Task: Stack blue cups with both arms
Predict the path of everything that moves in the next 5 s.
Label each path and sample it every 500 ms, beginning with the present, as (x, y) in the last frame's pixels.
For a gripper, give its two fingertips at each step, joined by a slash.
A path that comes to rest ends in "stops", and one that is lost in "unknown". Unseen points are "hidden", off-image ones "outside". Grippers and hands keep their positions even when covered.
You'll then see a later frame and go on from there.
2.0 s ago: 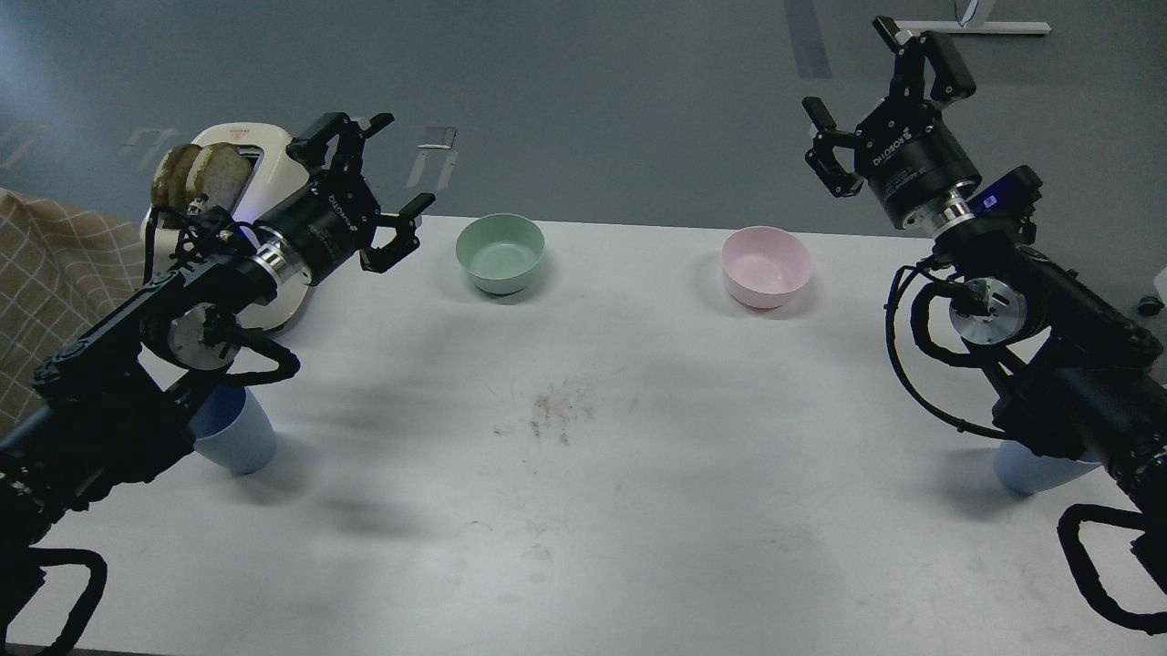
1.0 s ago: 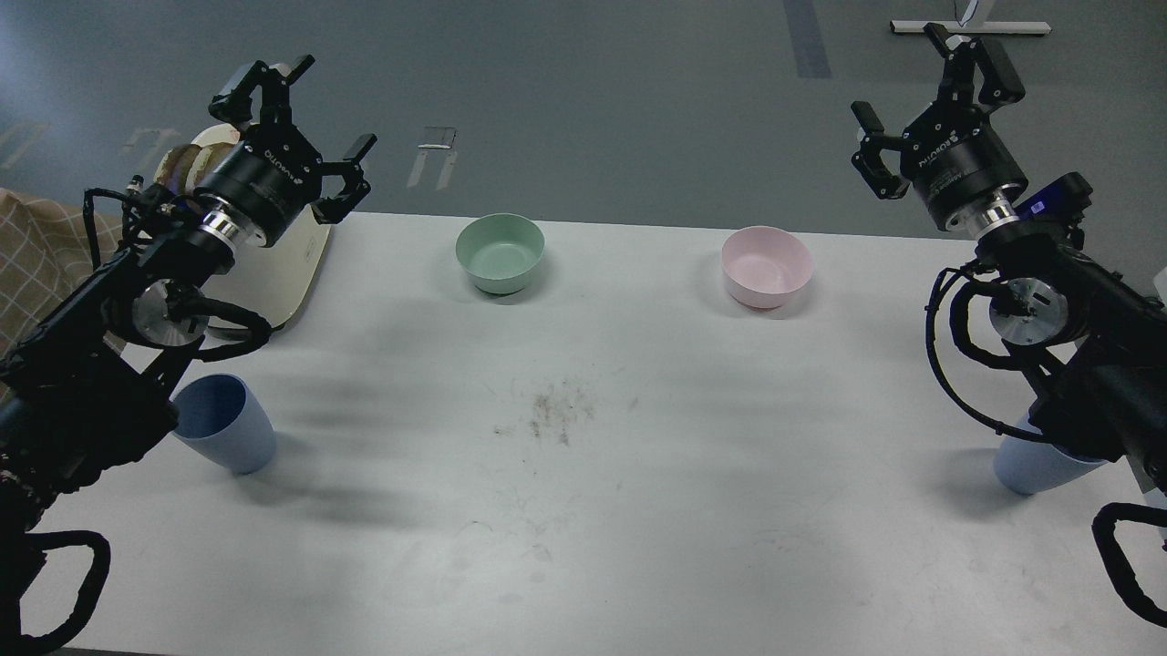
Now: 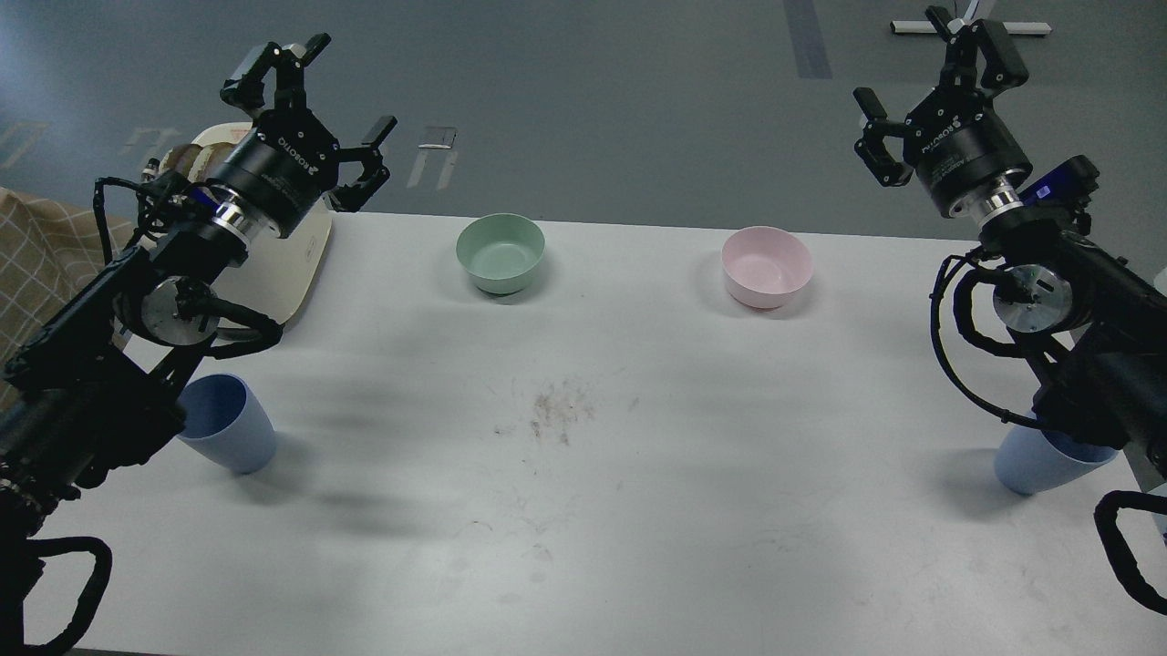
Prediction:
robot's left gripper: (330, 38)/(392, 113) (328, 38)/(390, 113) (331, 39)/(393, 114) (337, 38)/(398, 115) (343, 41)/(402, 117) (352, 24)/(407, 106) (293, 44)/(284, 105) (258, 248)/(206, 238) (223, 369)/(165, 347) (211, 389)/(154, 374) (217, 399)/(179, 390)
robot's right gripper: (939, 10)/(867, 84) (922, 9)/(851, 84) (912, 8)/(844, 83) outside/(853, 59) outside/(911, 45) outside/(969, 69) outside/(934, 83) (935, 5)/(905, 91) outside/(910, 85) stops

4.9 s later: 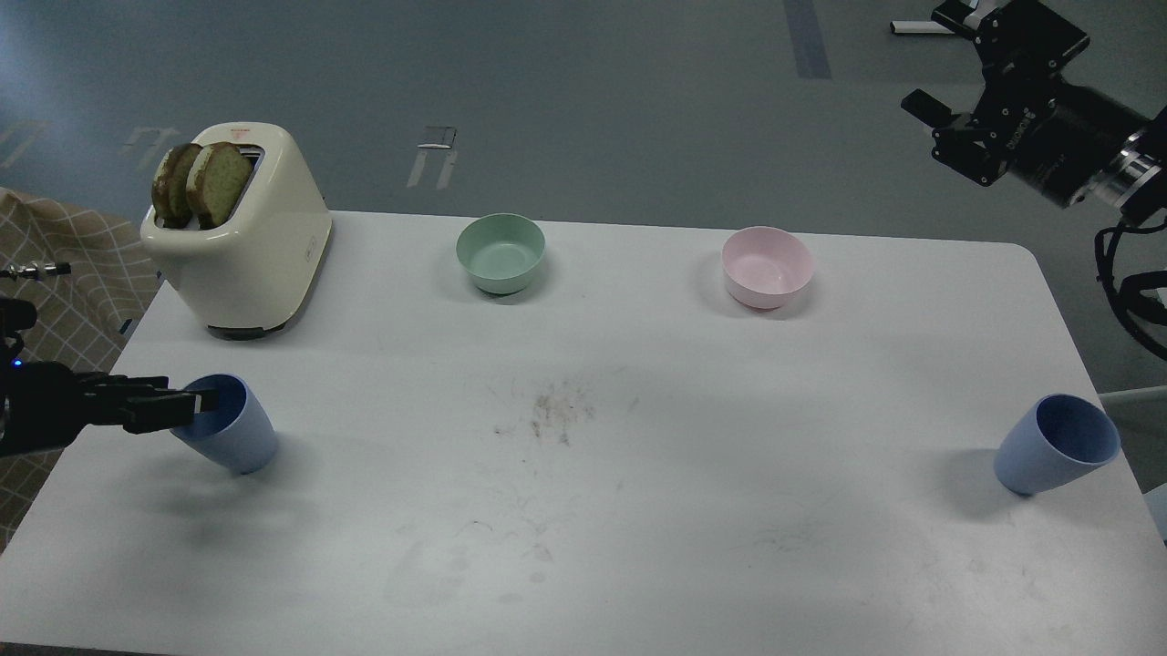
blue cup: (224, 423) (224, 423) (264, 317) (357, 254) (502, 306) (646, 357) (698, 397) (681, 410) stops
robot's left gripper: (217, 400)/(176, 391) (206, 401)/(206, 401) (196, 369)/(196, 369) (330, 214)/(330, 214) (553, 234)/(553, 234) (676, 326)/(676, 326) (696, 367)/(696, 367) (677, 381)/(670, 363) (683, 404)/(658, 346) (703, 274)/(653, 225) outside/(487, 21)
robot's right gripper: (946, 6)/(911, 92) (944, 16)/(910, 101) (946, 16)/(911, 101) outside outside outside outside outside outside outside outside

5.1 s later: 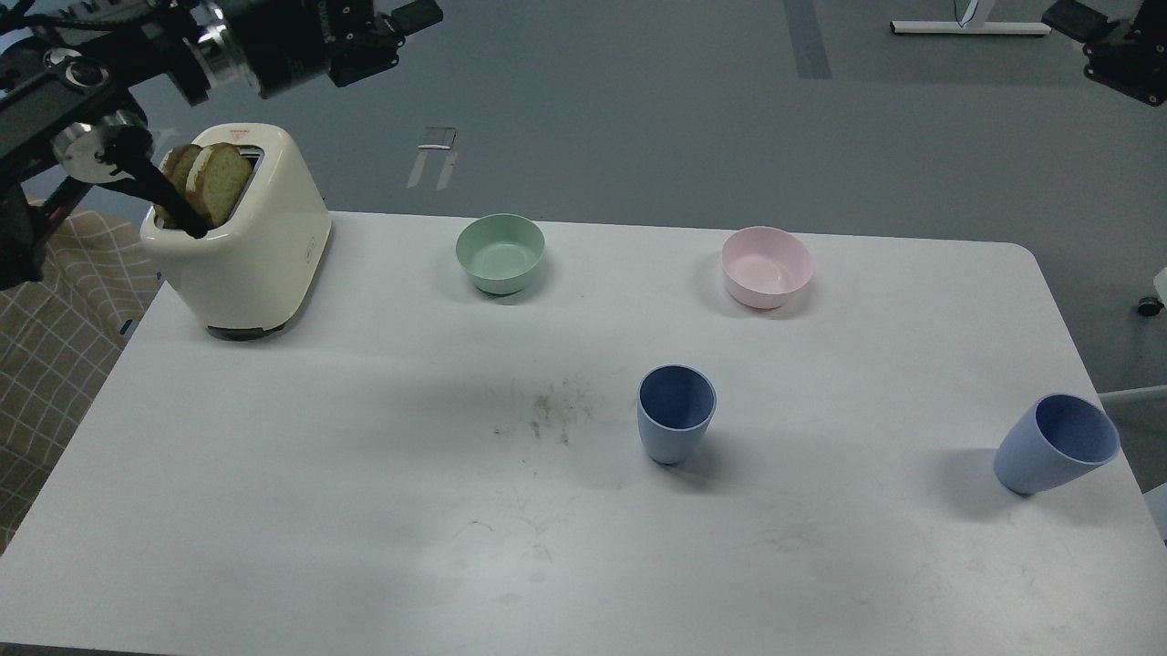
blue cup: (1056, 445) (1056, 445) (1056, 445) (1056, 445) (1056, 445) (1056, 445) (1027, 376) (982, 242) (913, 164) (768, 247) (718, 313)
robot's left gripper: outside/(452, 8) outside/(439, 66) (477, 19)/(488, 101) (475, 44)/(486, 123) (466, 61)/(480, 139) (460, 61)/(475, 139) (459, 67)/(474, 144) (466, 67)/(481, 145) (459, 61)/(474, 139) stops
robot's right gripper: outside (1118, 159)/(1159, 197) (1137, 352)/outside (1118, 396)/outside (1086, 419)/(1136, 432) (1070, 433)/(1097, 440) (1081, 440)/(1081, 440) (1094, 290)/(1094, 290) (943, 142)/(943, 142) (792, 222)/(792, 222) (728, 286)/(728, 286)

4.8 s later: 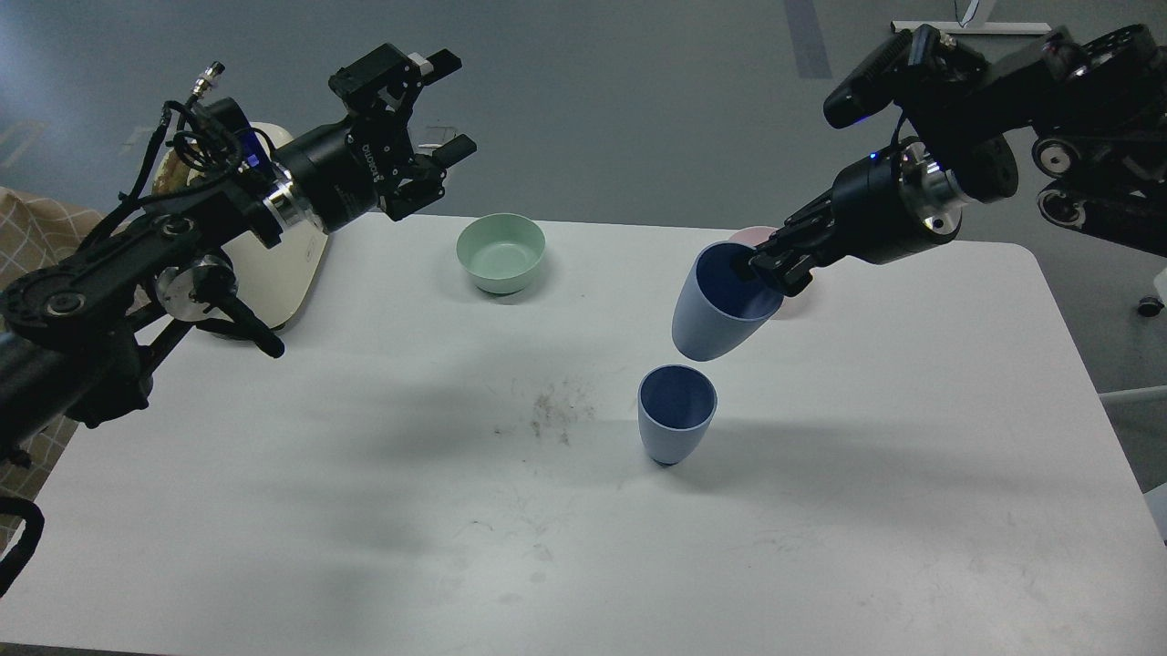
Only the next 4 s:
blue cup: (726, 301) (700, 342) (689, 361) (687, 377) (684, 388) stops
robot's left gripper: (460, 60)/(475, 139) (456, 62)/(472, 140) (451, 54)/(469, 133) (445, 54)/(464, 133) (445, 54)/(464, 133) (438, 48)/(460, 128) (392, 29)/(420, 108) (395, 70)/(434, 146) (376, 126)/(422, 193)
robot's right gripper: (744, 271)/(744, 271) (708, 312)/(708, 312) (702, 335)/(702, 335) (698, 346)/(704, 337) (692, 368)/(735, 313) (732, 178)/(793, 161) outside/(899, 2) outside/(919, 55) (961, 74)/(894, 144)

